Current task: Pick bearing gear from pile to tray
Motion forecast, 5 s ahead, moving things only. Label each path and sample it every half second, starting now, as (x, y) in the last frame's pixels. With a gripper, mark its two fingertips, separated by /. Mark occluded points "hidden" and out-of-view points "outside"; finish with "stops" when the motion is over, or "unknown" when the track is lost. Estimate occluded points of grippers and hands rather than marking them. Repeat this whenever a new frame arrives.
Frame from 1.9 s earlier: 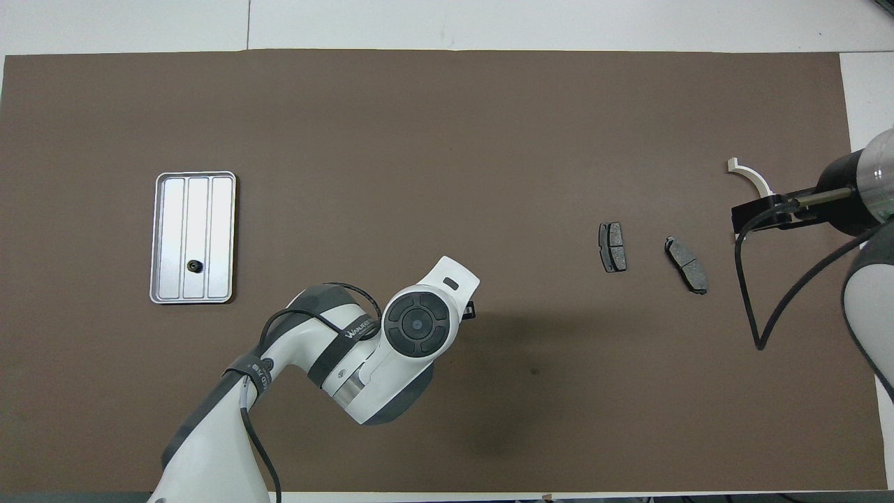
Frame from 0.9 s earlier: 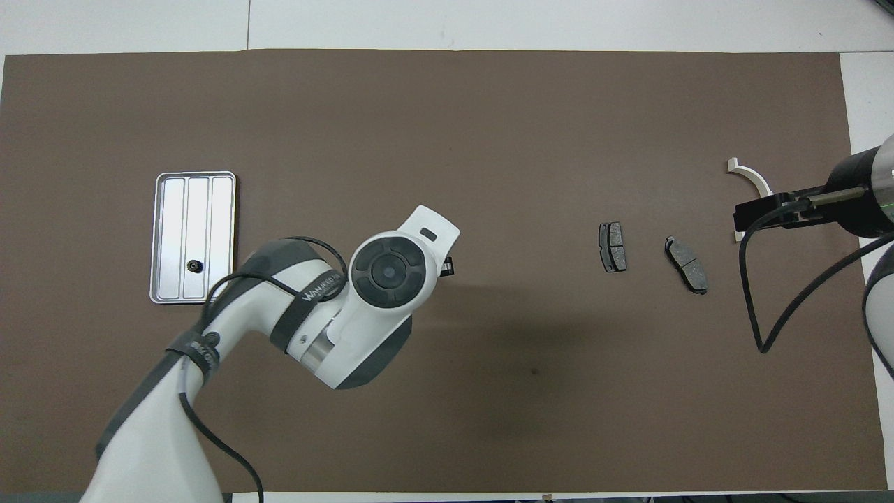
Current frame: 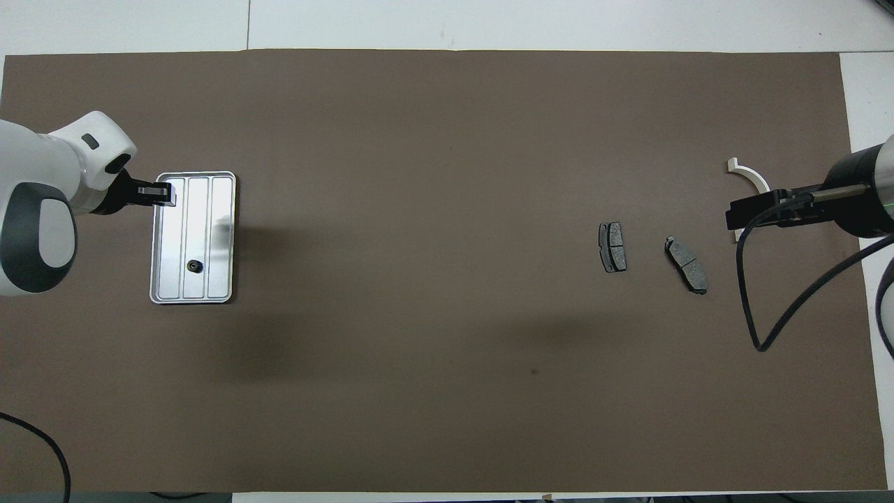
small black bearing gear: (170, 197) (195, 205) (194, 209) (192, 210) (191, 211) (191, 211) (191, 211) hidden hidden (191, 211) (191, 211)
robot's left gripper: (169, 197)/(149, 197) (192, 203)/(174, 203) (191, 208)/(174, 208) (196, 211)/(178, 211) (202, 213)/(173, 212) (185, 216)/(136, 214) (178, 215)/(127, 213) (196, 191)/(135, 193) (193, 221)/(120, 224) (166, 249)/(89, 250) (142, 250)/(63, 253)

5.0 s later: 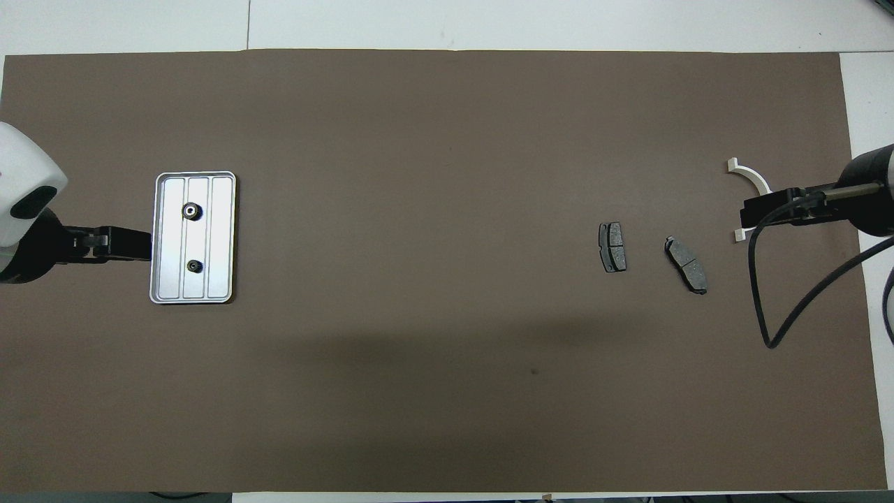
robot's left gripper: (142, 250)/(63, 253) (107, 235)/(25, 241) (143, 218)/(64, 218) (181, 221)/(105, 217) (166, 206)/(89, 203) (123, 200)/(45, 202) (99, 198)/(21, 203) (113, 201)/(36, 204) (115, 206)/(38, 207) (117, 217)/(39, 213) (129, 223)/(52, 217)

